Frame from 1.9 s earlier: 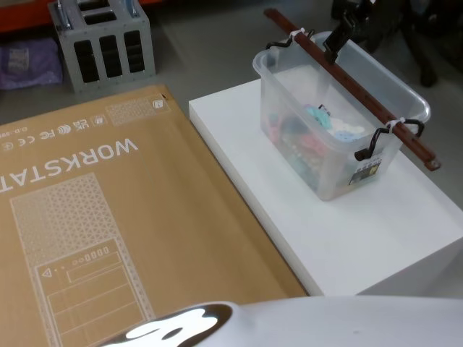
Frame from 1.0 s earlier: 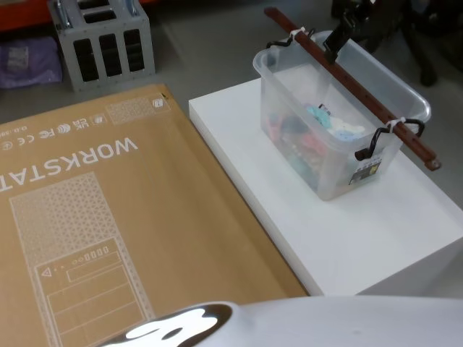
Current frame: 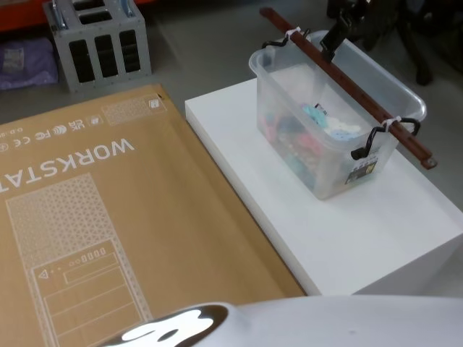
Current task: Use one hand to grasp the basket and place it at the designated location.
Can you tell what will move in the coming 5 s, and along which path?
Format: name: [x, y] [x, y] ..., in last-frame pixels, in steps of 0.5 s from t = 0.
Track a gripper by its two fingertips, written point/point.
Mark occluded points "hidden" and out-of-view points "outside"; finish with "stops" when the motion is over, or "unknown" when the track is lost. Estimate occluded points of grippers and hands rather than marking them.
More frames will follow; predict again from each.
clear plastic basket with wooden handle: [336, 110] [336, 110] [336, 110] [336, 110] [336, 110] [336, 110] [337, 111] [340, 110] [340, 105] [340, 90] [334, 73]
black two-finger gripper: [327, 60]/[367, 48] [325, 68]/[364, 55] [323, 78]/[360, 66] [318, 93]/[354, 80] [319, 98]/[353, 85] [326, 96]/[346, 86] [335, 95]/[345, 87] [340, 92]/[349, 85] [341, 85]/[350, 78] [341, 68]/[351, 61] [337, 48]/[347, 42]

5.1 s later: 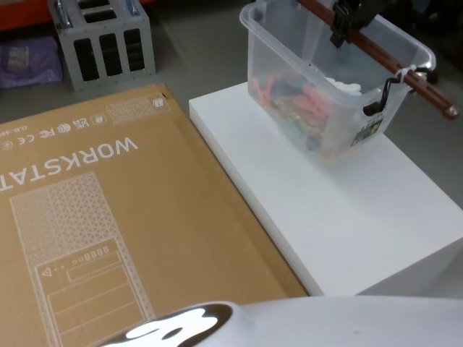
clear plastic basket with wooden handle: [333, 70] [321, 65] [296, 67] [268, 74] [241, 88] [224, 108] [212, 130] [190, 153] [167, 176] [152, 198] [147, 219]
black two-finger gripper: [336, 45]/[346, 38] [326, 40]/[335, 33] [305, 39]/[313, 32] [281, 45]/[288, 36] [257, 67]/[261, 57] [239, 88]/[241, 77] [226, 109]/[226, 96] [205, 133]/[205, 120] [185, 156]/[184, 143] [170, 180]/[168, 167] [163, 203]/[162, 189]

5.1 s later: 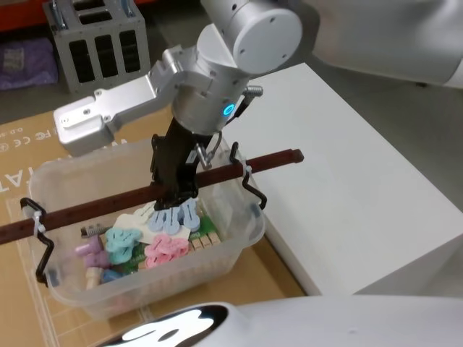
clear plastic basket with wooden handle: [145, 223] [154, 234] [157, 235] stops
black two-finger gripper: [162, 207]/[161, 194] [169, 216]/[167, 202] [173, 217]/[166, 194] [177, 215]/[165, 182] [185, 201]/[169, 158] [198, 167]/[182, 119] [202, 173]/[185, 122] [195, 195]/[176, 145] [186, 216]/[168, 167] [182, 232]/[165, 185] [182, 235]/[166, 194]

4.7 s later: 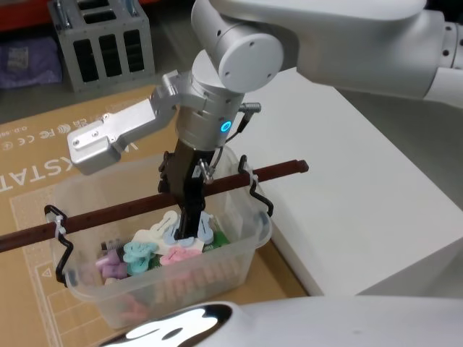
clear plastic basket with wooden handle: [161, 235] [161, 235] [161, 235] [162, 235] [161, 233] [167, 208] [178, 170] [196, 134] [223, 102] [250, 70] [291, 62]
black two-finger gripper: [182, 238]/[165, 191] [181, 232]/[167, 196] [180, 222]/[174, 201] [181, 218]/[177, 203] [179, 215]/[176, 201] [183, 190]/[181, 176] [191, 151]/[193, 138] [208, 114]/[212, 102] [235, 79]/[240, 69] [263, 44]/[269, 35] [297, 34]/[305, 27]

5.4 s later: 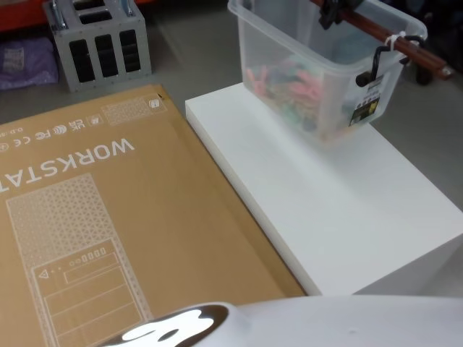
clear plastic basket with wooden handle: [323, 55] [338, 61] [328, 77] [328, 93] [330, 105] [328, 106] [326, 106] stops
black two-finger gripper: [325, 26]/[334, 20] [337, 38]/[347, 31] [328, 54]/[337, 48] [326, 69]/[336, 62] [329, 85]/[339, 78] [327, 75]/[346, 66] [324, 66]/[354, 55] [322, 56]/[360, 44] [324, 49]/[362, 37] [326, 43]/[364, 32] [326, 43]/[364, 32]

